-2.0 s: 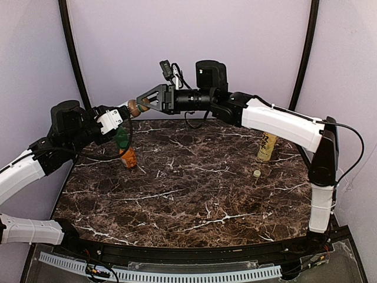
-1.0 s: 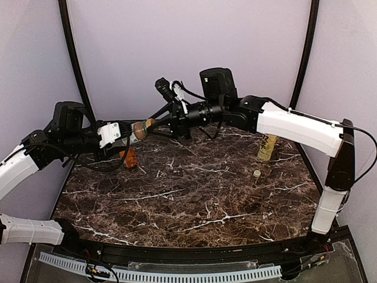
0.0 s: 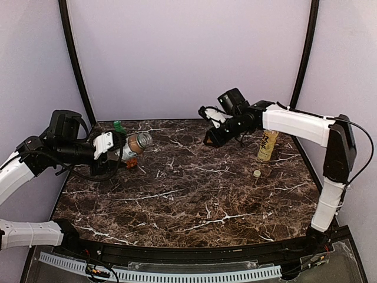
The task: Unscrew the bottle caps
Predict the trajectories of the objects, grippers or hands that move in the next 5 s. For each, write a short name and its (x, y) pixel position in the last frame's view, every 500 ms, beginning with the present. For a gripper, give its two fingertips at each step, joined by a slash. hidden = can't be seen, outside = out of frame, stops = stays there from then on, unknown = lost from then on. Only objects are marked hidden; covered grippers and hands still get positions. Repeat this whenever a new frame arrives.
glass coffee bottle with white label: (131, 148) (130, 147) (129, 144) (127, 138) (126, 135) (136, 133) (174, 133) (229, 139) (235, 143) stops
brown bottle cap: (209, 140) hidden (229, 178) stops
robot's left gripper: (123, 149)/(126, 164) (122, 148)/(125, 163) (123, 147)/(126, 161) (129, 145)/(131, 159) (130, 145)/(131, 159) (129, 143)/(130, 160) (105, 141)/(115, 163) (84, 160)/(101, 166) (79, 161)/(96, 165) (79, 161)/(96, 165) (75, 160)/(94, 163)
robot's right gripper: (205, 143)/(211, 138) (225, 180)/(232, 177) (217, 174)/(235, 165) (153, 129)/(156, 104) (131, 130)/(130, 111) (129, 122)/(129, 112) (185, 113)/(191, 108) (225, 123)/(233, 120) (232, 128)/(240, 126) (230, 129)/(241, 127) (225, 120)/(242, 116)

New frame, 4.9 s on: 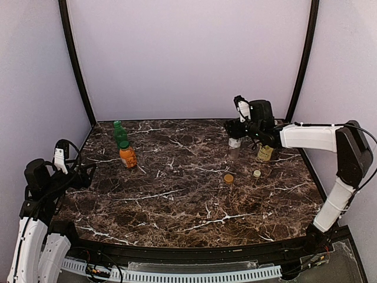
orange juice bottle: (128, 156) (128, 156) (128, 156) (128, 156) (128, 156) (131, 153) (127, 153) (130, 150) (130, 147) (132, 132) (131, 128)
wide green bottle cap: (124, 144) (124, 144) (124, 144) (124, 144) (124, 144) hidden (117, 140) (119, 139) (121, 132) (129, 114) (130, 108)
robot's left gripper: (77, 161)/(95, 165) (81, 138)/(99, 144) (114, 142)/(125, 149) (119, 140)/(130, 147) (121, 144)/(130, 149) (124, 144)/(129, 147) (118, 138)/(117, 148) (120, 136)/(119, 147) (119, 122)/(123, 147) (124, 119)/(123, 141) (129, 124)/(129, 135)
robot's right gripper: (225, 124)/(242, 120) (211, 103)/(225, 95) (197, 114)/(210, 103) (195, 116)/(207, 105) (194, 118)/(207, 106) (191, 123)/(203, 110) (145, 156)/(148, 134) (133, 166)/(134, 148) (134, 160)/(135, 149) (134, 142)/(134, 130) (130, 143)/(130, 130)

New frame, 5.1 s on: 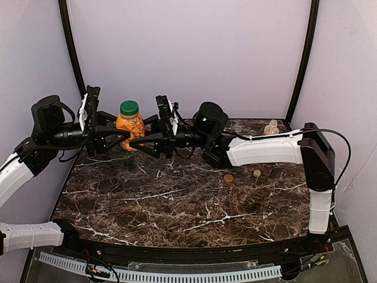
orange juice bottle: (131, 128) (127, 129) (125, 131) (124, 131) (125, 137) (126, 137) (125, 133) (124, 131) (117, 128) (115, 122) (114, 123)
wide green bottle cap: (130, 108) (128, 112) (129, 119) (130, 120) (131, 124) (132, 124) (134, 119) (134, 120) (136, 126) (134, 122) (134, 123)
robot's left gripper: (129, 124)/(129, 134) (125, 122)/(127, 134) (120, 125)/(126, 137) (120, 124)/(125, 137) (119, 124)/(129, 146) (122, 130)/(131, 152) (123, 132)/(131, 152) (123, 131)/(130, 147) (109, 115)/(117, 131) (106, 111)/(113, 126) (107, 111)/(114, 127)
robot's right gripper: (130, 143)/(130, 130) (134, 149)/(138, 129) (126, 112)/(140, 96) (123, 124)/(132, 115) (126, 124)/(133, 116) (127, 129)/(133, 122) (129, 121)/(135, 115) (130, 122)/(138, 113) (137, 113)/(150, 111) (130, 122)/(142, 122) (130, 122)/(136, 122)

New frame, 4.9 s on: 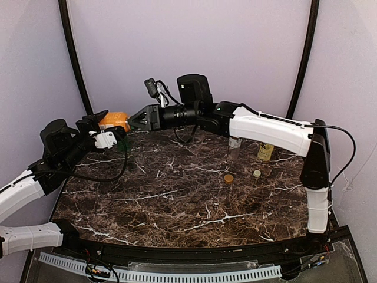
orange juice bottle: (114, 122) (116, 128) (120, 150) (124, 159) (125, 147) (119, 126) (116, 122) (116, 123) (121, 143) (123, 161) (125, 165)
wide green bottle cap: (134, 122) (134, 127) (137, 147) (138, 154) (137, 141) (134, 122) (132, 118) (132, 119) (137, 139) (139, 157) (139, 160)
robot's left gripper: (107, 111)/(114, 127) (110, 119)/(117, 136) (119, 149)/(123, 167) (123, 155)/(125, 173) (122, 142)/(126, 160) (110, 118)/(119, 134) (107, 113)/(116, 129) (107, 115)/(115, 130) (118, 135)/(123, 152) (123, 161)/(124, 179) (125, 159)/(126, 178)
robot's right gripper: (130, 121)/(136, 122) (131, 129)/(136, 127) (135, 156)/(136, 144) (139, 166)/(135, 143) (148, 138)/(155, 109) (133, 111)/(148, 110) (128, 113)/(140, 115) (129, 117)/(134, 118) (133, 141)/(137, 133) (137, 169)/(134, 156) (138, 177)/(133, 149)

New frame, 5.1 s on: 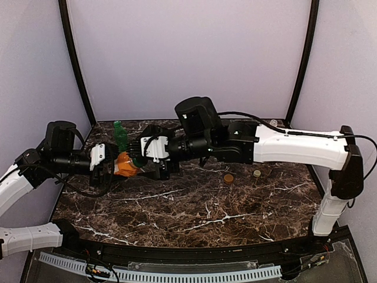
orange juice bottle: (126, 165) (125, 145) (123, 134) (125, 139) (130, 152) (131, 160) (119, 153) (101, 153) stops
wide green bottle cap: (140, 159) (138, 139) (136, 129) (139, 134) (148, 149) (159, 148) (171, 139) hidden (196, 186) stops
robot's left gripper: (125, 158)/(126, 177) (120, 137)/(127, 155) (116, 127)/(124, 144) (116, 126)/(124, 143) (122, 139)/(128, 157) (125, 157)/(128, 175) (112, 153)/(120, 165) (98, 160)/(107, 165) (100, 161)/(108, 166) (104, 155)/(109, 165) (103, 154)/(108, 165)
robot's right gripper: (139, 173)/(136, 141) (142, 140)/(149, 115) (129, 121)/(144, 114) (131, 127)/(138, 124) (143, 150)/(145, 140) (160, 156)/(159, 143) (174, 149)/(177, 141) (191, 184)/(196, 178) (186, 185)/(197, 172) (132, 110)/(139, 92) (99, 144)/(104, 131)

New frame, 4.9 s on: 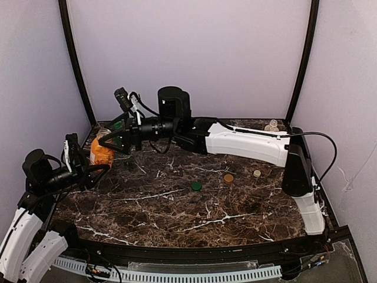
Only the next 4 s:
orange juice bottle: (102, 151) (101, 151) (105, 155) (170, 126) (191, 144) (196, 148) stops
robot's left gripper: (104, 155)/(108, 166) (103, 154)/(108, 164) (100, 154)/(110, 169) (88, 156)/(103, 165) (85, 160)/(101, 165) (85, 160)/(101, 166) (84, 160)/(100, 165) (84, 133)/(100, 135) (97, 115)/(113, 118)
robot's right gripper: (100, 142)/(105, 128) (96, 139)/(99, 133) (105, 146)/(107, 138) (164, 121)/(168, 115) (184, 135)/(191, 132) (189, 140)/(198, 137) (187, 137)/(202, 130) (189, 109)/(205, 102) (188, 115)/(204, 107)

